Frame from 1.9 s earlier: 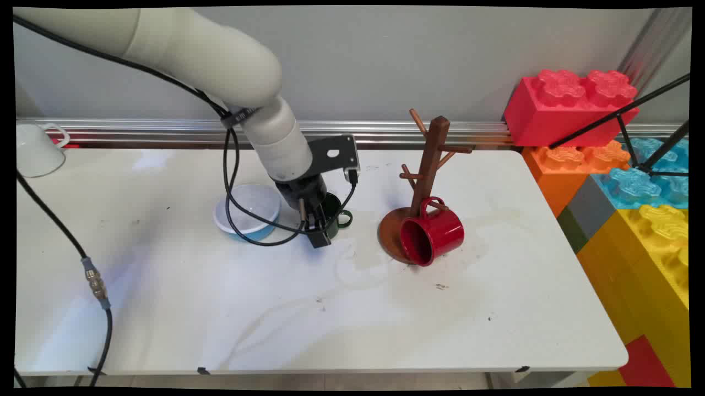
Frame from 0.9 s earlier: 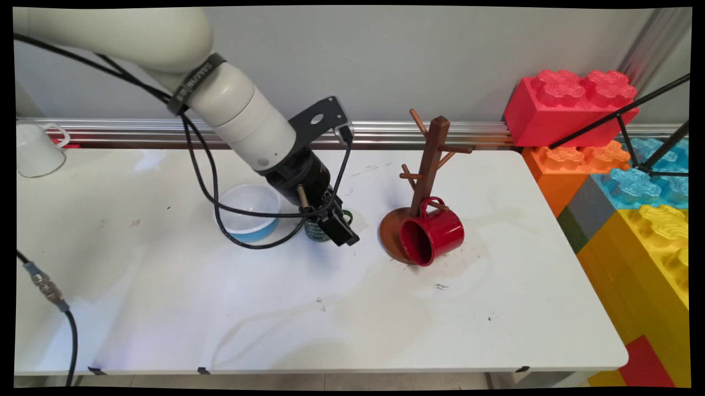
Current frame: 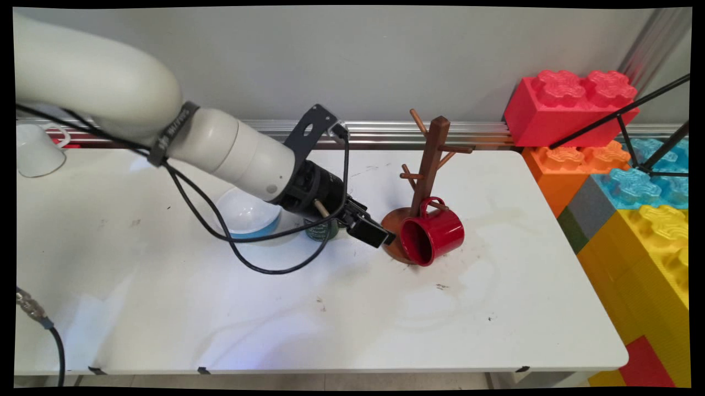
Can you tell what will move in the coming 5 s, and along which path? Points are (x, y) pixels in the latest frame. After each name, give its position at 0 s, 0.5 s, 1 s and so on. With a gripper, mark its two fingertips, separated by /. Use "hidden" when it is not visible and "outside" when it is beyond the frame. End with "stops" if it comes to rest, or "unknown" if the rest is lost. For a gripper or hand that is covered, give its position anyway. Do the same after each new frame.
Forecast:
black robot gripper: (391, 240)/(372, 215) (403, 232)/(383, 216) (411, 234)/(390, 217) (417, 238)/(398, 218) (423, 240)/(406, 219) (432, 245)/(416, 221) (441, 248)/(425, 222) (451, 252)/(436, 225) (460, 253)/(443, 227) (464, 253)/(448, 227) (459, 249)/(448, 232)

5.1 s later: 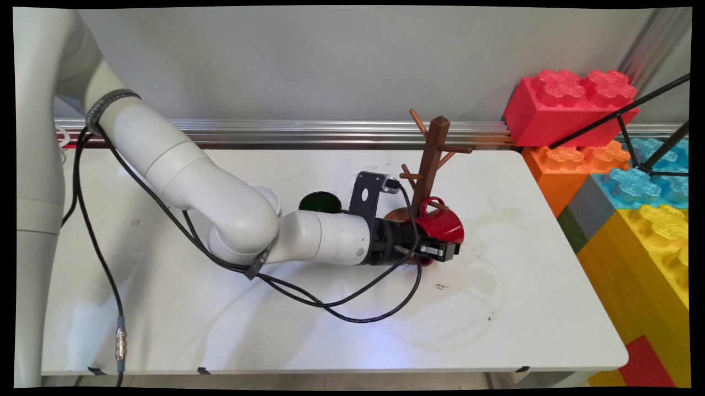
red mug: (433, 235) (434, 236) (433, 237) (435, 238) (443, 237) (458, 241) (475, 250) (476, 253) (468, 252) (459, 250) (433, 238)
black robot gripper: (457, 248)/(448, 233) (449, 245)/(446, 240) (447, 246)/(444, 241) (450, 246)/(446, 242) (457, 247)/(454, 242) (471, 253)/(468, 248) (488, 264)/(485, 260) (488, 269)/(485, 265) (480, 271)/(478, 266) (471, 272)/(469, 266) (438, 263)/(436, 257)

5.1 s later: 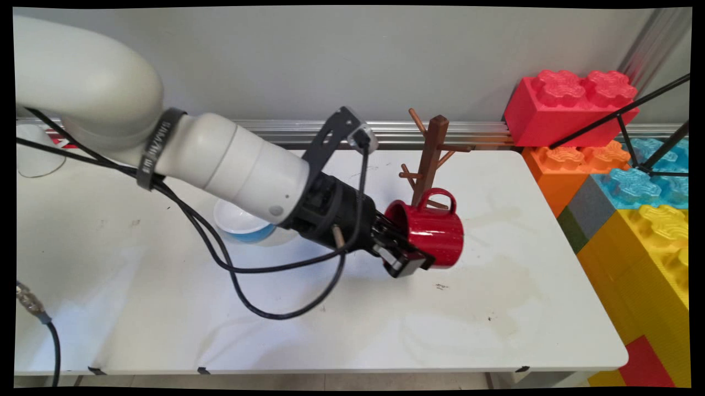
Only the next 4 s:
red mug: (425, 234) (398, 229) (372, 229) (346, 237) (332, 239) (324, 239) (308, 248) (296, 260) (288, 268)
black robot gripper: (428, 261)/(427, 254) (397, 256)/(396, 250) (366, 256)/(365, 250) (336, 263)/(336, 256) (318, 264)/(320, 257) (311, 263)/(312, 257) (299, 270)/(300, 264) (291, 282)/(292, 276) (286, 289)/(287, 283)

